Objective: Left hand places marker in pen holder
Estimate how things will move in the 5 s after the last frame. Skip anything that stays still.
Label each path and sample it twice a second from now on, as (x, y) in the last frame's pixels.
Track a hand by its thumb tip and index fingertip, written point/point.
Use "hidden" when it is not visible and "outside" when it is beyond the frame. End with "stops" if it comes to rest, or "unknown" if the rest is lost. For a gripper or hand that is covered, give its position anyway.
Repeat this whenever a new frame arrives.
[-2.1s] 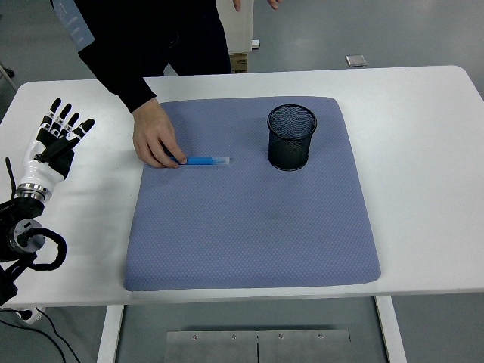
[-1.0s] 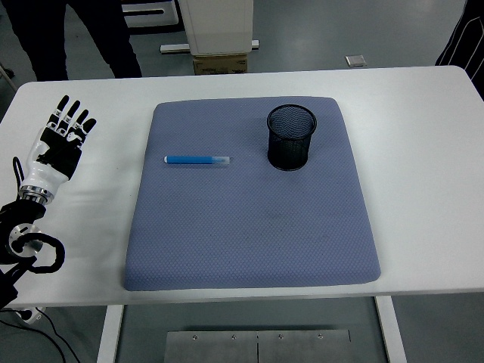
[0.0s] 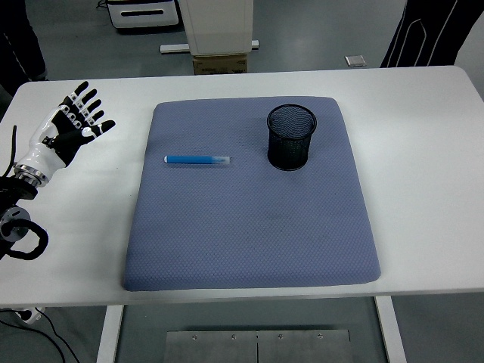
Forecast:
black and white robot hand: (114, 123)/(103, 113) (132, 118)/(118, 102) (152, 127)/(138, 104) (177, 164)/(188, 115) (189, 154)/(199, 103) (194, 176)/(220, 123) (189, 186)/(226, 138) (185, 190)/(226, 145) (180, 191)/(222, 148) (181, 189)/(220, 155) (188, 183)/(215, 166)

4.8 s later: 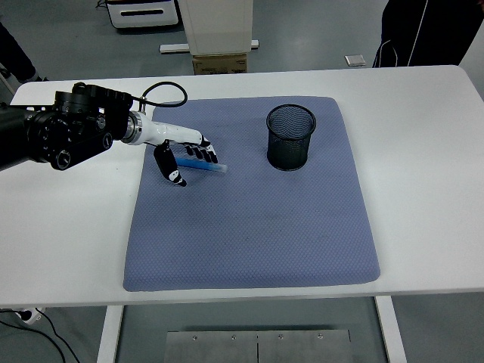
blue marker: (195, 164) (192, 169) (193, 172) (191, 173) (192, 173) (191, 172) (194, 167) (205, 149) (219, 130) (247, 115) (280, 99)
black and white robot hand: (185, 185)/(216, 162) (191, 181)/(212, 172) (195, 181)/(212, 175) (196, 182)/(208, 180) (194, 183)/(213, 177) (196, 181)/(208, 180) (198, 174)/(210, 173) (210, 155)/(222, 153) (225, 136)/(237, 132) (253, 121)/(264, 114) (286, 104)/(299, 96)

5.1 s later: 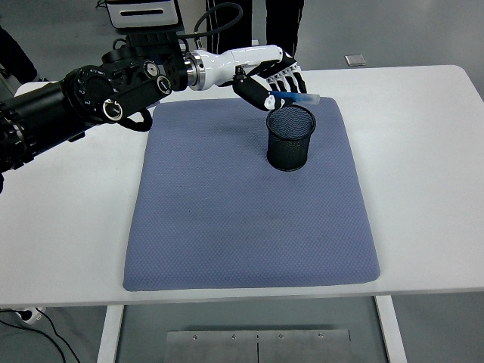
blue marker: (286, 96) (302, 107) (305, 97) (300, 88) (293, 80) (292, 119) (291, 144) stops
black and white robot hand: (292, 101)/(305, 92) (309, 112)/(319, 103) (311, 101)/(319, 90) (305, 90)/(311, 77) (297, 83)/(302, 69) (295, 88)/(301, 75) (302, 90)/(292, 67) (260, 79)/(241, 46) (157, 77)/(137, 63) (92, 97)/(75, 85) (76, 109)/(60, 100)

